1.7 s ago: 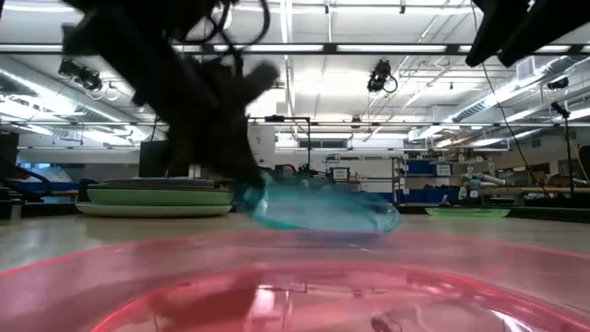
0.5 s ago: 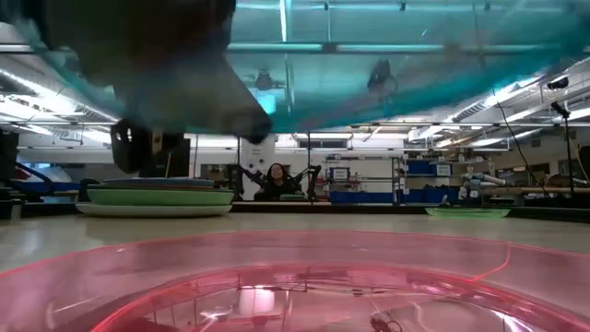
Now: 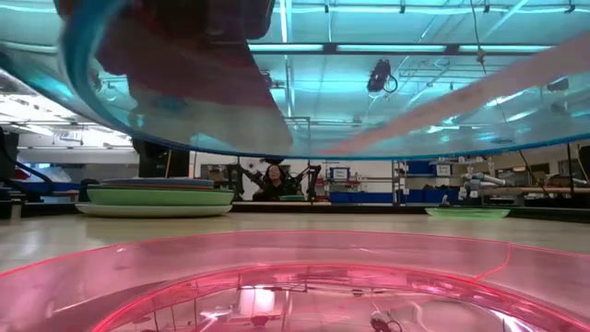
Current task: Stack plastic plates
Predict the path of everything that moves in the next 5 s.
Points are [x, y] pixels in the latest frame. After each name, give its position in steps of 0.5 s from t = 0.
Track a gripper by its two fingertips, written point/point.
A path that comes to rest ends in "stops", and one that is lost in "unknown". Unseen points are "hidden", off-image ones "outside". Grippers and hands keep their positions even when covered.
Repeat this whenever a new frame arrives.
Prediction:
translucent blue plate: [318, 65] [310, 189] [304, 288] stops
translucent orange plate: hidden hidden hidden hidden hidden hidden [364, 260] [302, 283] stops
translucent green plate: [467, 213] [467, 213] [467, 213] [467, 213] [467, 213] [467, 213] [467, 213] [467, 213] [467, 213] [467, 213] [452, 192]
robot's left gripper: [281, 153]/[284, 147] [264, 186]/[272, 174] [219, 101]/[223, 88] [214, 112]/[213, 98] [136, 16]/outside [111, 19]/[98, 4] [112, 24]/[97, 8] [121, 5]/outside [120, 9]/outside outside outside
robot's right gripper: outside outside outside outside outside [442, 29]/[442, 30] [426, 163]/[427, 166] [370, 141]/[374, 153] [420, 182]/[421, 172] [471, 213]/[471, 202] [472, 222]/[472, 217]

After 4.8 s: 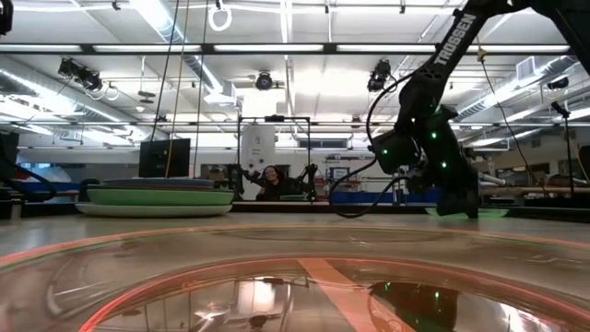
translucent blue plate: [304, 288] [304, 288] [304, 288] [304, 288] [304, 288] [304, 288] [304, 288] [304, 288] [304, 288] [326, 283] [293, 191]
translucent pink plate: [302, 290] [302, 290] [302, 290] [302, 290] [302, 290] [302, 290] [302, 290] [302, 290] [302, 290] [323, 286] [292, 194]
translucent orange plate: [302, 285] [302, 285] [302, 285] [302, 285] [302, 285] [302, 285] [302, 285] [302, 285] [302, 285] [325, 281] [293, 189]
translucent green plate: [467, 213] [428, 161] [388, 109] [348, 57] [389, 204] [348, 274] [309, 282] [309, 282] [309, 282] [329, 279] [294, 188]
robot's left gripper: outside outside outside outside outside outside [93, 47]/outside [137, 136]/outside [166, 241]/outside [195, 293]/outside [219, 218]/[215, 220]
robot's right gripper: [472, 222]/[473, 213] [466, 218]/[466, 218] [414, 164]/[414, 164] [451, 95]/[447, 93] [523, 150]/[519, 147] outside/[525, 186] outside/[519, 110] outside outside [562, 134]/[479, 86] outside

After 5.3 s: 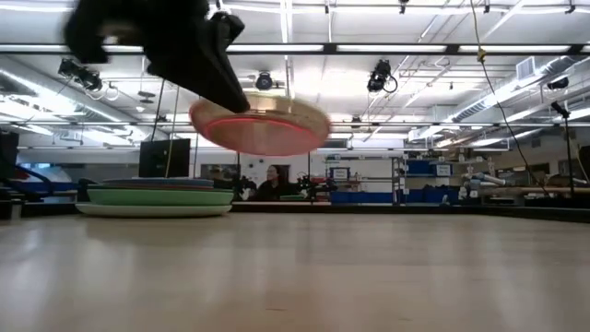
translucent blue plate: [260, 124] [187, 144] [161, 158] [157, 172] [155, 180] [152, 182] hidden hidden hidden hidden hidden
translucent pink plate: [260, 126] [187, 146] [161, 160] [157, 174] [155, 181] [152, 183] hidden hidden hidden hidden hidden
translucent orange plate: [260, 123] [187, 143] [161, 157] [157, 171] [155, 179] [152, 181] hidden hidden hidden hidden hidden
translucent green plate: [260, 121] [187, 142] [161, 156] [157, 170] [155, 178] [152, 180] hidden hidden hidden hidden hidden
robot's left gripper: [247, 112]/[246, 112] [195, 133]/[195, 133] [176, 141]/[176, 141] [188, 153]/[188, 153] [171, 170]/[171, 170] [165, 174]/[165, 174] [183, 147]/[191, 146] [204, 59]/[200, 50] [185, 59]/[185, 58] [142, 36]/[142, 36] [142, 45]/[142, 45]
robot's right gripper: outside outside [376, 49]/[375, 35] [344, 65]/[343, 68] outside outside outside [401, 28]/[401, 28] [443, 44]/[443, 44] [456, 40]/[456, 41] [460, 67]/[458, 69]

